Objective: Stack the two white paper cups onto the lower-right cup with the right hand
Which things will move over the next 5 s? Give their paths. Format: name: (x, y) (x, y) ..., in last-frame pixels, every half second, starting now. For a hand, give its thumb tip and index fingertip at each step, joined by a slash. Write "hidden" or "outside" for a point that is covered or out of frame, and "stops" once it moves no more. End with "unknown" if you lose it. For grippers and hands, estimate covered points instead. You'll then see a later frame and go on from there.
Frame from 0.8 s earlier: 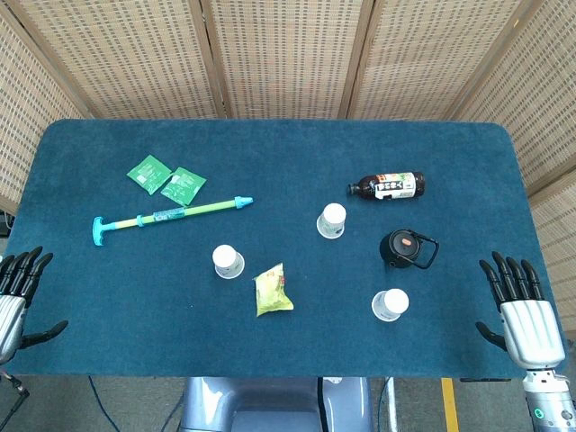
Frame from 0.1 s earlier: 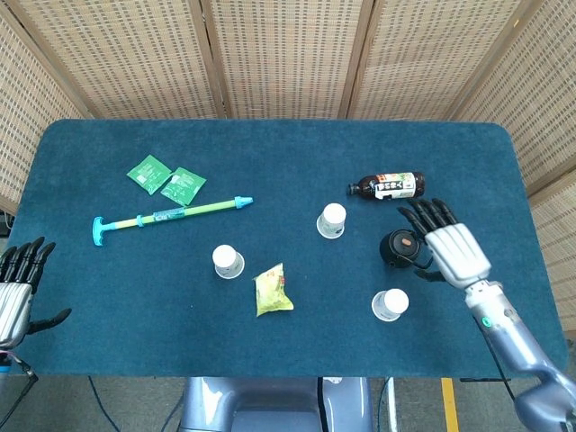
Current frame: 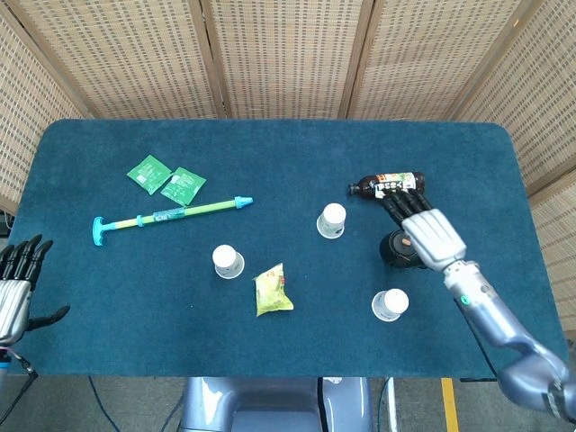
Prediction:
white paper cup: (331, 221) (331, 221) (330, 220) (328, 221) (332, 234) (369, 274) (388, 297) (392, 302) stops
left robot hand: (69, 307)/(52, 241) (61, 301)/(40, 235) (62, 301)/(41, 235) (62, 301)/(42, 236) (65, 303)/(47, 237) (68, 303)/(51, 238) (68, 303)/(50, 238) (68, 303)/(51, 239) (69, 304)/(53, 239) (69, 302)/(53, 238) (61, 298)/(41, 233)
right robot hand: (404, 258)/(382, 200) (347, 239)/(324, 191) (339, 232)/(323, 195) (332, 228)/(322, 200) (339, 243)/(326, 215) (379, 285)/(364, 258) (399, 307)/(383, 280) (410, 320)/(382, 277) (399, 310)/(362, 255) (340, 279)/(302, 236) (271, 273)/(230, 240)

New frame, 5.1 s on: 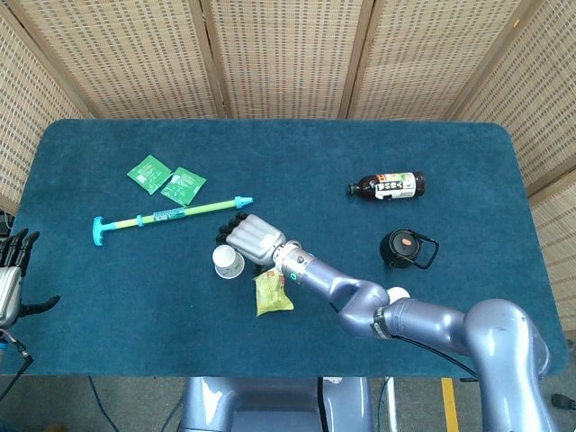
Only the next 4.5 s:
white paper cup: (228, 262) (228, 262) (227, 260) (277, 245) (363, 258) (406, 291) (402, 299) (399, 300) (396, 301) (393, 302)
left robot hand: (59, 297)/(39, 232) (58, 296)/(37, 232) (58, 296)/(38, 232) (61, 299)/(42, 235) (64, 300)/(45, 235) (66, 301)/(47, 235) (66, 301)/(49, 235) (67, 302)/(50, 236) stops
right robot hand: (258, 272)/(217, 240) (237, 275)/(203, 251) (234, 271)/(214, 254) (284, 257)/(265, 238) (369, 273)/(352, 249) (412, 303)/(400, 278) (410, 311)/(398, 286) (425, 302)/(410, 265) (439, 292)/(422, 244) (454, 283)/(434, 222)

